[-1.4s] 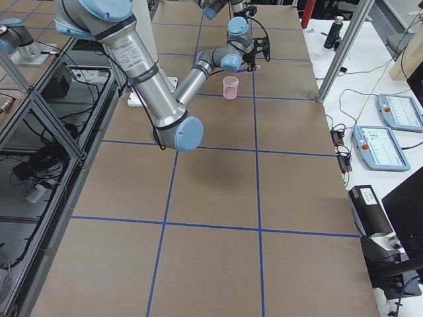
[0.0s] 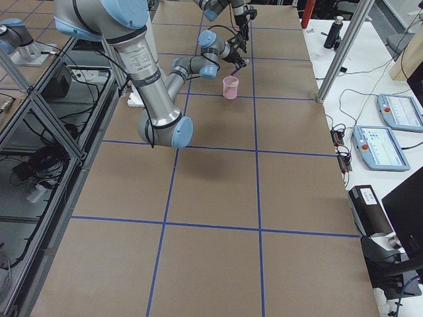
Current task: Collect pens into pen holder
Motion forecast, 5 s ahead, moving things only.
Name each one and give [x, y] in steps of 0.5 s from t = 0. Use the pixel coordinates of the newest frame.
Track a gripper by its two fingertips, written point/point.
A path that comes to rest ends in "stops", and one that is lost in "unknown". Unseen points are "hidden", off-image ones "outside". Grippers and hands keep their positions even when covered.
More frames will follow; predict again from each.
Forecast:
purple pen: [240, 68] [238, 72] [236, 75] [235, 78] [233, 81] [233, 81] hidden [233, 81] stops
robot's left gripper: [247, 42]/[244, 46] [247, 43]/[244, 47] [247, 43]/[244, 47] [247, 43]/[245, 47] [249, 37]/[247, 41] [257, 23]/[253, 29] [260, 9]/[256, 14] [252, 2]/[250, 7] outside/[246, 4] outside outside
robot's right gripper: [244, 64]/[245, 66] [242, 69]/[243, 71] [240, 70]/[241, 72] [238, 65]/[242, 74] [238, 58]/[243, 71] [251, 77]/[256, 91] [253, 127]/[261, 143] [238, 180]/[244, 201] [231, 211]/[234, 232] [236, 210]/[235, 233] [235, 201]/[232, 225]

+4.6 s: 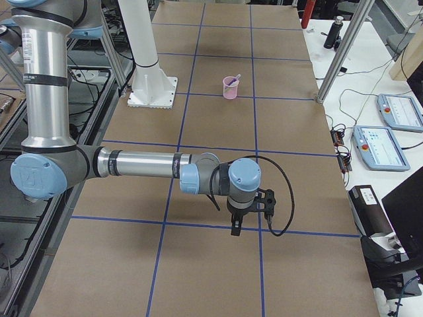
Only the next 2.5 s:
robot's right gripper: [237, 206]/[235, 230] [233, 200]/[230, 224] [234, 196]/[232, 220] [240, 191]/[240, 214] stops

